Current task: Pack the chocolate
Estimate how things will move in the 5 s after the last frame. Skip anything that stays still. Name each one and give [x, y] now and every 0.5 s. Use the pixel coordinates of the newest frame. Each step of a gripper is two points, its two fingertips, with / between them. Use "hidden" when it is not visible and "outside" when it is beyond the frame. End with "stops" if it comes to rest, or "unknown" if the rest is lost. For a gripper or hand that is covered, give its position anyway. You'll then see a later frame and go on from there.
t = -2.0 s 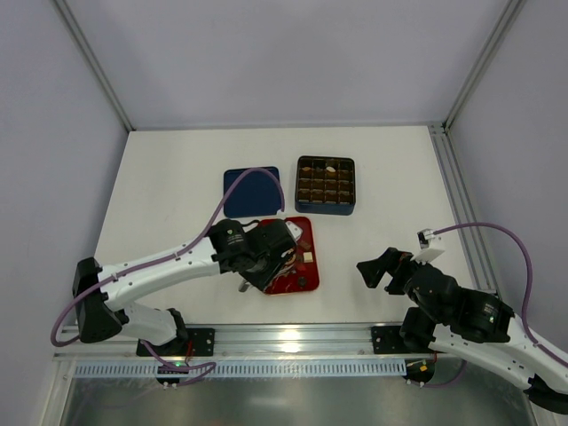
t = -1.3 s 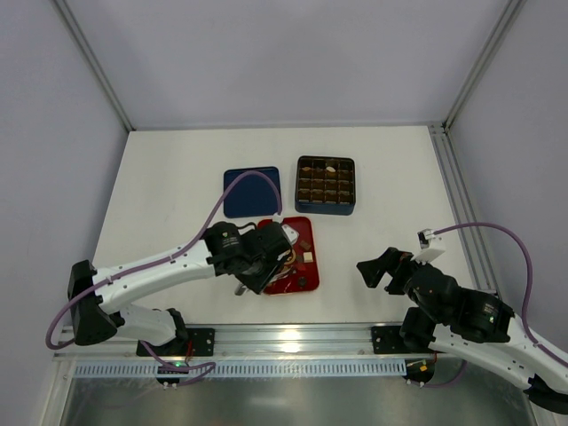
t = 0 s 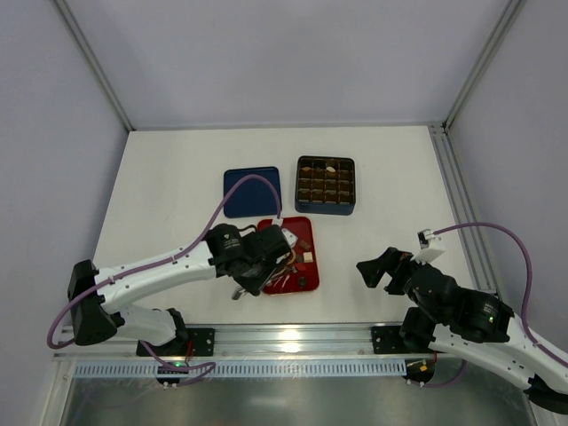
metal tongs: [260, 283] [258, 276] [257, 274] [270, 255] [285, 234] [303, 195] [307, 184] [295, 195] [279, 212] [260, 235] [249, 253]
small brown chocolate: hidden hidden hidden hidden [317, 206] hidden hidden hidden hidden [319, 170] [319, 170]
robot's left gripper: [253, 285]/[259, 290] [253, 280]/[259, 284] [252, 279]/[258, 284] [257, 271]/[262, 276] [272, 250]/[278, 254] [298, 200]/[303, 202] [304, 186]/[309, 188] [294, 195]/[299, 197] [279, 208]/[285, 210] [252, 247]/[258, 249] [242, 259]/[251, 261]
robot's right gripper: [359, 264]/[385, 267] [359, 264]/[385, 267] [359, 264]/[385, 267] [359, 264]/[385, 267] [360, 262]/[387, 266] [362, 261]/[388, 265] [364, 261]/[390, 265] [359, 260]/[386, 263] [350, 258]/[378, 261] [339, 261]/[368, 263] [337, 263]/[366, 266]

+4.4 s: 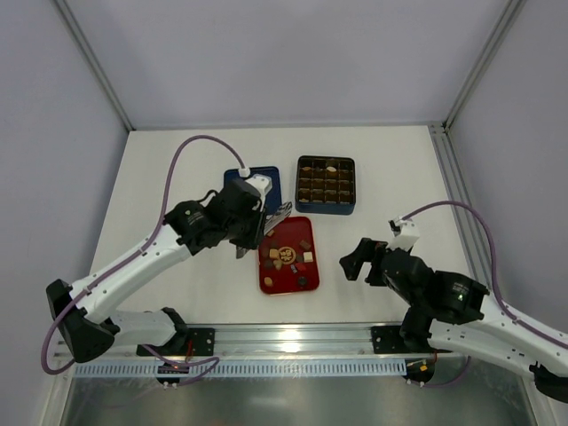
metal tongs: [264, 230] [249, 253] [251, 250] [254, 243] [254, 244] [254, 246] [254, 247] [256, 241] [284, 205] [327, 177] [334, 179]
caramel square chocolate: [270, 233] [270, 233] [270, 233] [270, 233] [270, 233] hidden hidden hidden [315, 167] hidden hidden
robot's left gripper: [257, 238]/[263, 240] [243, 259]/[251, 262] [242, 253]/[252, 256] [244, 245]/[254, 249] [245, 249]/[255, 254] [245, 250]/[253, 254] [247, 252]/[252, 255] [250, 245]/[256, 248] [266, 218]/[272, 221] [323, 181]/[329, 183] [327, 186]/[333, 188]
robot's right gripper: [342, 260]/[371, 262] [336, 263]/[366, 266] [342, 264]/[372, 266] [341, 263]/[371, 263] [340, 261]/[371, 260] [340, 261]/[371, 260] [341, 260]/[372, 260] [345, 254]/[375, 254] [346, 248]/[377, 248] [354, 245]/[384, 246] [360, 246]/[390, 247]

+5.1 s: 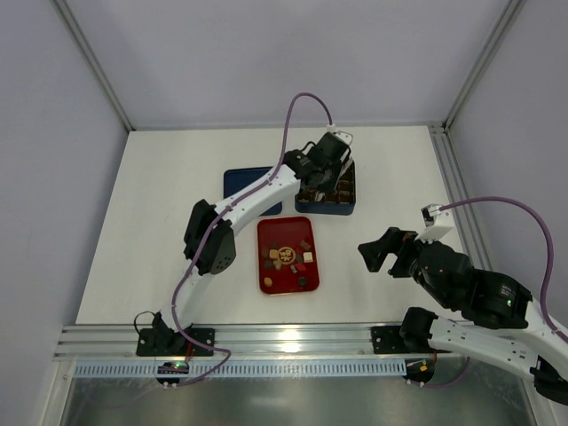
metal tongs: [334, 180] [333, 181] [335, 180] [335, 175] [302, 186] [261, 234] [251, 256] [256, 257] [258, 263] [257, 263] [257, 256]
robot's left gripper: [327, 185]/[332, 187] [327, 185]/[332, 187] [325, 184]/[334, 188] [325, 179]/[334, 183] [294, 190]/[305, 192] [249, 240]/[259, 243] [242, 259]/[252, 261] [248, 260]/[258, 263] [250, 266]/[260, 269] [251, 267]/[258, 270] [252, 261]/[259, 263]
robot's right gripper: [361, 246]/[390, 247] [361, 247]/[391, 247] [362, 247]/[391, 247] [360, 247]/[390, 248] [343, 250]/[373, 250] [337, 256]/[367, 255] [335, 258]/[364, 258] [335, 261]/[365, 260] stops

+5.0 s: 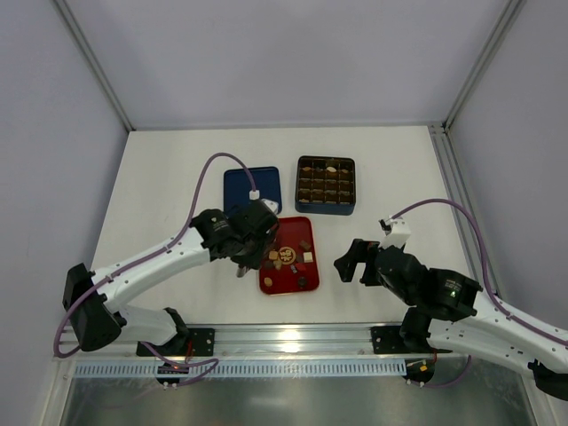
metal tongs: [257, 256] [262, 249] [270, 236] [284, 200] [291, 188] [294, 188] [294, 188] [288, 194] [276, 219] [265, 244] [257, 257]
robot's left gripper: [252, 261]/[258, 264] [256, 254]/[262, 256] [263, 241]/[270, 244] [277, 207]/[284, 209] [284, 197]/[290, 199] [287, 199]/[293, 201] [286, 199]/[294, 202] [286, 199]/[294, 202] [265, 223]/[274, 226] [249, 260]/[258, 264] [242, 268]/[252, 272]

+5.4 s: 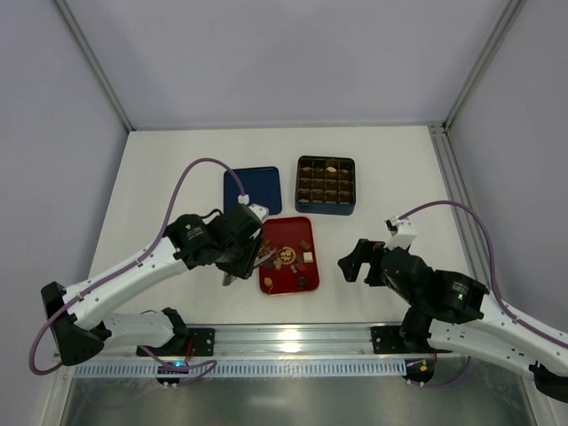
metal tongs: [250, 265] [250, 268] [249, 271] [248, 275] [246, 278] [246, 281] [248, 281] [250, 281] stops
robot's left gripper: [242, 269]/[251, 273] [242, 271]/[251, 275] [239, 275]/[249, 280] [238, 279]/[248, 283] [237, 282]/[247, 286] [237, 284]/[247, 290] [236, 284]/[248, 290] [239, 283]/[249, 289] [242, 282]/[252, 289] stops

